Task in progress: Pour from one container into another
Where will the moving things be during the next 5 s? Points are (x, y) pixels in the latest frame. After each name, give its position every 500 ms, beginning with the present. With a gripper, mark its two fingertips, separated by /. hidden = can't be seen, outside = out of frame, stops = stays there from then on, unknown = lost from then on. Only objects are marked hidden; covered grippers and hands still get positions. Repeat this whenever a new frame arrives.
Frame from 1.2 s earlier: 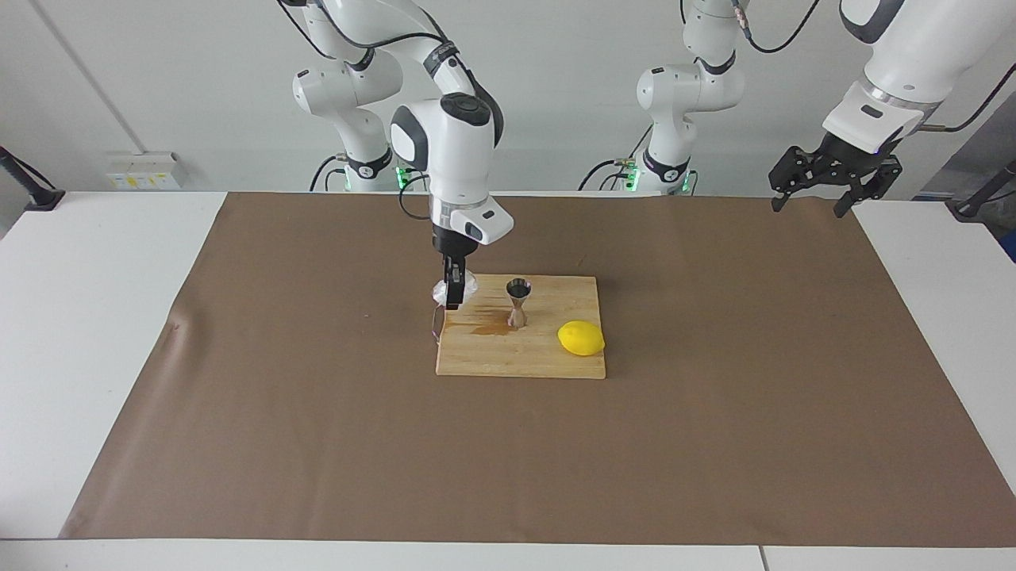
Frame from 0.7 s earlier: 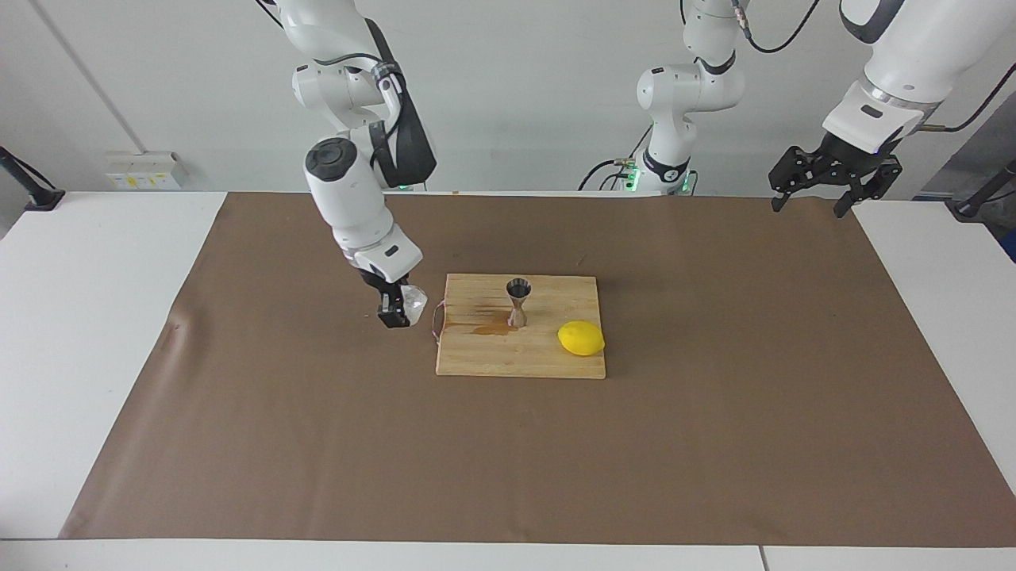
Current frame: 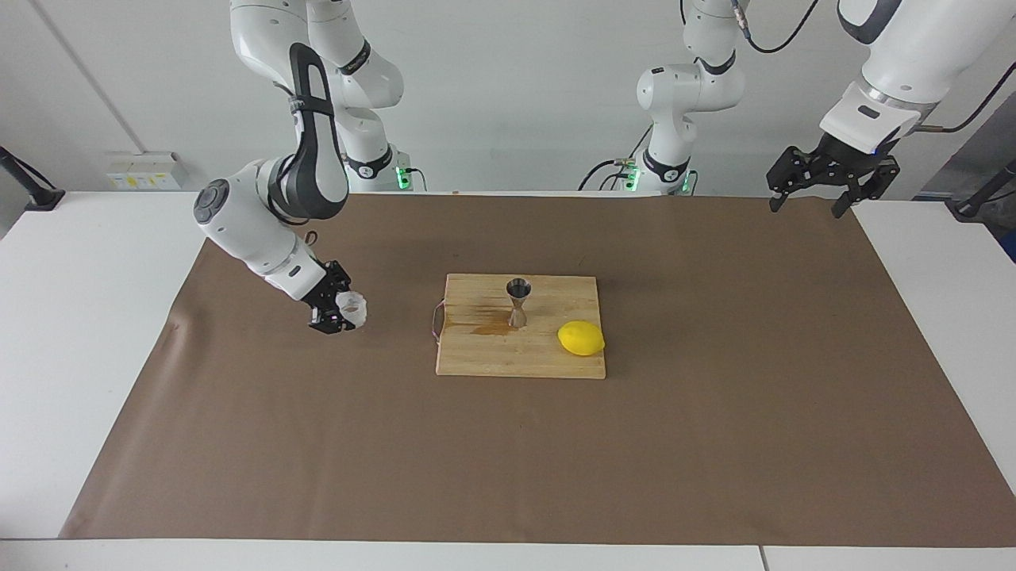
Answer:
robot's right gripper: (353, 328)/(357, 308) (341, 326)/(346, 306) (338, 323)/(342, 304) (337, 327)/(343, 298) (333, 323)/(342, 287) (318, 310)/(336, 273) (302, 280)/(341, 249) (271, 258)/(326, 242) (247, 220)/(303, 224) (248, 213)/(303, 218) (254, 212)/(309, 217)

